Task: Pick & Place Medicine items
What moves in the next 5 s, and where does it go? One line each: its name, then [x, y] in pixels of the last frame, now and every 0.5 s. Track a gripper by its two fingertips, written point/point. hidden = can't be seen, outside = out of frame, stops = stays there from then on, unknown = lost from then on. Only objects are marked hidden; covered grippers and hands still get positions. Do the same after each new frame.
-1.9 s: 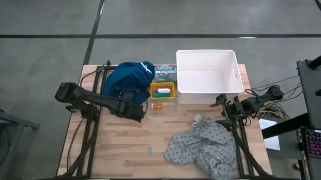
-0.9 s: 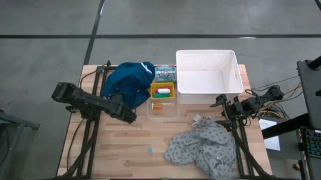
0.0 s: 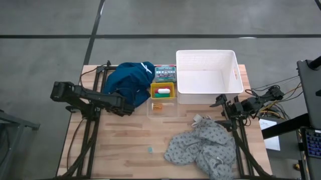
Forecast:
white medicine bottle with blue label: hidden hidden hidden [107, 102] [107, 102] [108, 104] [112, 110] [115, 116] hidden hidden hidden
robot's left gripper: [105, 105]/[112, 108] [105, 102]/[112, 105] [107, 101]/[112, 104] [104, 101]/[110, 103] [107, 100]/[113, 103] [108, 102]/[115, 104] [114, 109]/[121, 110] [123, 122]/[129, 124] [129, 127]/[135, 130] [119, 119]/[125, 122] [112, 113]/[118, 115]

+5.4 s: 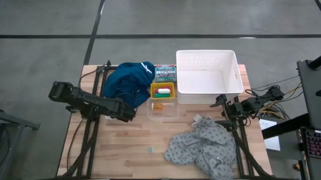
white medicine bottle with blue label: [112, 116] [122, 119] [131, 122] [134, 124] [136, 127] [139, 129] stops
robot's left gripper: [111, 113]/[117, 115] [117, 114]/[123, 116] [132, 118]/[138, 121] [139, 125]/[144, 128] [141, 127]/[145, 131] [143, 121]/[146, 127] [137, 121]/[138, 128] [134, 119]/[134, 127] [135, 121]/[134, 130] stops

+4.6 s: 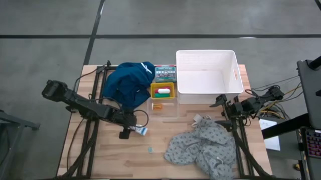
white medicine bottle with blue label: [140, 129] [141, 129] [142, 132] [143, 135] stops
robot's left gripper: [136, 122]/[135, 130] [137, 122]/[135, 130] [137, 123]/[136, 130] [137, 124]/[136, 129] [138, 124]/[138, 129] [148, 117]/[149, 121] [151, 118]/[153, 122] [151, 120]/[154, 124] [150, 121]/[154, 124] [146, 126]/[154, 133] [147, 124]/[154, 133]

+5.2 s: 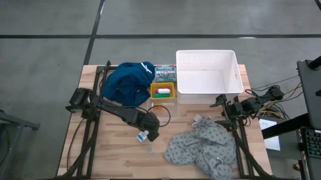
white medicine bottle with blue label: [143, 135] [143, 135] [143, 135] [143, 135] [143, 135] [148, 129] [155, 122] [158, 114] [159, 111] [158, 113] [157, 114]
robot's left gripper: [147, 124]/[153, 133] [145, 126]/[152, 134] [145, 126]/[151, 134] [146, 128]/[150, 133] [146, 127]/[150, 132] [150, 125]/[153, 129] [159, 110]/[162, 116] [164, 104]/[165, 111] [165, 102]/[166, 108] [165, 107]/[165, 113] [164, 109]/[164, 115]

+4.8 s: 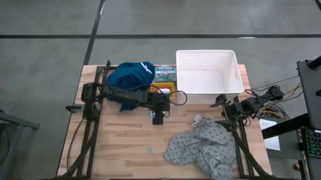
robot's left gripper: [164, 109]/[164, 115] [164, 109]/[164, 116] [165, 108]/[164, 116] [165, 108]/[165, 117] [166, 103]/[166, 112] [160, 109]/[162, 119] [156, 126]/[158, 138] [152, 136]/[155, 147] [151, 139]/[153, 149] [151, 141]/[153, 151] [151, 142]/[153, 152]

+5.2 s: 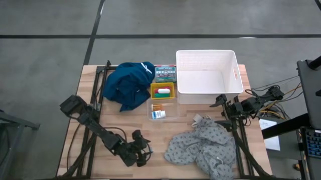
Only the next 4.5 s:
small teal pill case: [150, 150] [150, 150] [150, 149] [150, 148] [150, 147] [150, 147] [152, 144] [156, 133] [161, 123] [163, 111]
robot's left gripper: [151, 142]/[153, 152] [150, 143]/[152, 153] [150, 144]/[152, 152] [150, 145]/[151, 151] [151, 145]/[151, 149] [151, 145]/[152, 149] [153, 141]/[154, 145] [157, 131]/[158, 135] [161, 120]/[162, 123] [163, 109]/[165, 112]

